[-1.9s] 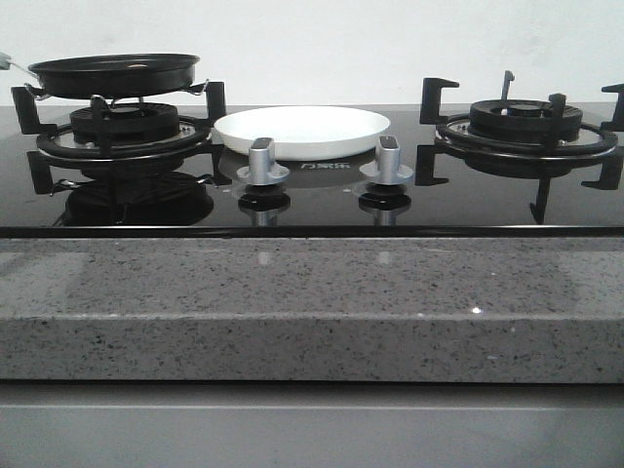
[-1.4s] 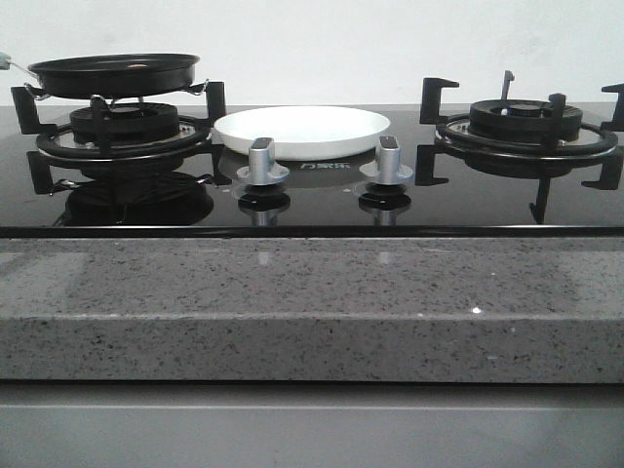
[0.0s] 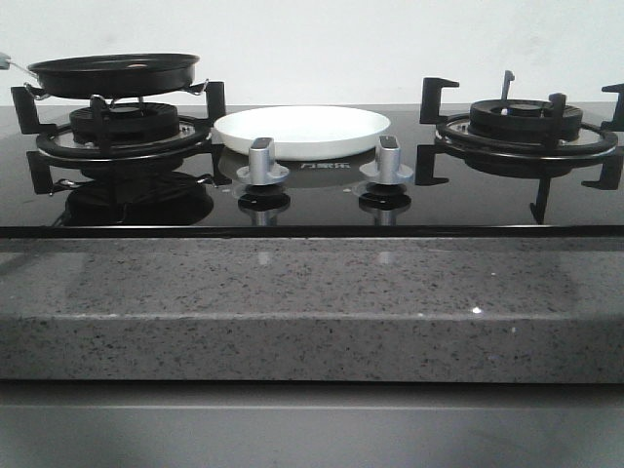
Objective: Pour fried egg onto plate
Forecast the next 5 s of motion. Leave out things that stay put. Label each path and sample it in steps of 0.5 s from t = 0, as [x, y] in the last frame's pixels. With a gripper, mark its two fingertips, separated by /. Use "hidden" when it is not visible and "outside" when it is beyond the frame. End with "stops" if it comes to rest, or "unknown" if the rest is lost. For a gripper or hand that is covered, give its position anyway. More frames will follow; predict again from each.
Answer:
robot's right gripper: outside outside outside outside outside [399, 40]/[442, 51] [385, 88]/[423, 99] [376, 101]/[413, 113] [379, 102]/[415, 115] [376, 108]/[410, 126] [375, 109]/[406, 125]

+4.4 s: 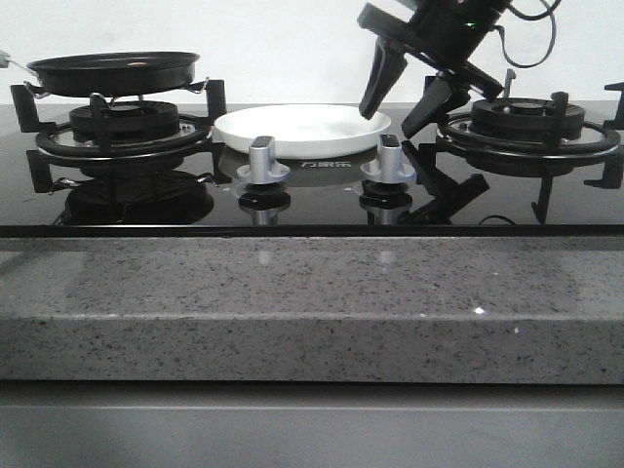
white plate: [302, 132] [302, 132] [302, 132] [302, 132] [307, 134] hidden hidden [330, 52] [332, 123] [332, 142] [332, 142]
robot's right gripper: [376, 108]/[411, 126] [375, 109]/[408, 126] [374, 108]/[404, 124] [385, 114]/[415, 127] [390, 121]/[405, 127] [397, 100]/[398, 101] outside [427, 1]/[429, 2] [453, 104]/[456, 105] [445, 106]/[448, 107] [445, 106]/[448, 107]

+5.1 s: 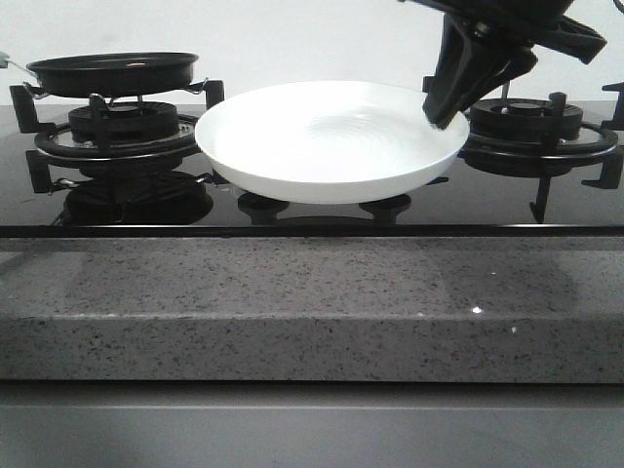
black frying pan: [112, 76] [112, 76] [112, 76] [112, 76] [112, 76] [112, 76] [117, 44] [164, 5] [235, 19] [269, 17] [224, 7]
fried egg: [131, 70] [131, 70] [131, 70] [131, 70] [131, 70] [131, 70] [131, 43] hidden [280, 32] [315, 76] [340, 115]

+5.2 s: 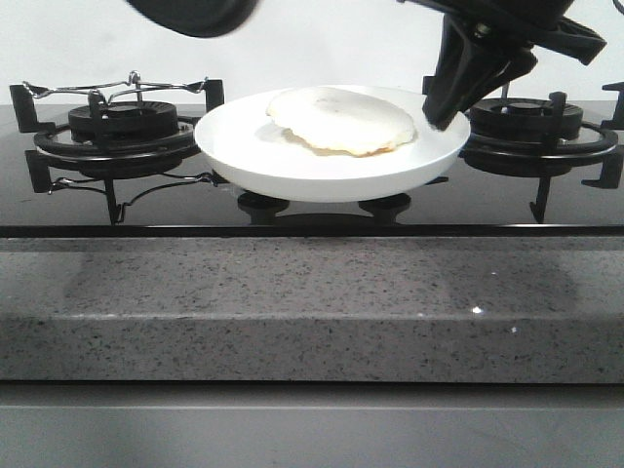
white plate: [332, 143] [332, 143] [332, 143] [332, 143] [332, 143] [332, 143] [332, 143] [331, 141] [322, 131] [313, 120] [307, 117]
black frying pan: [190, 4] [155, 29] [120, 54] [113, 66] [112, 74] stops
fried egg: [341, 121] [341, 121] [341, 121] [341, 121] [341, 121] [341, 121] [341, 121] [340, 120] [334, 113] [327, 105] [322, 105]
robot's right gripper: [445, 107]/[448, 108] [445, 107]/[448, 108] [445, 107]/[448, 108] [445, 107]/[448, 108] [445, 107]/[448, 108] [445, 107]/[448, 108] [445, 107]/[448, 108] [445, 107]/[448, 108] [445, 107]/[448, 108] [403, 11]/[406, 12] [405, 102]/[407, 103]

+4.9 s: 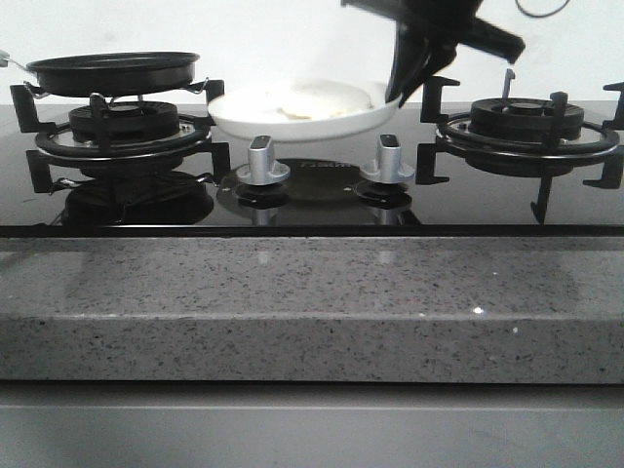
white plate: [305, 111] [312, 140] stops
fried egg: [322, 99] [325, 128] stops
robot's right gripper: [401, 92]/[404, 92] [400, 103]/[425, 109] outside outside outside outside outside stops

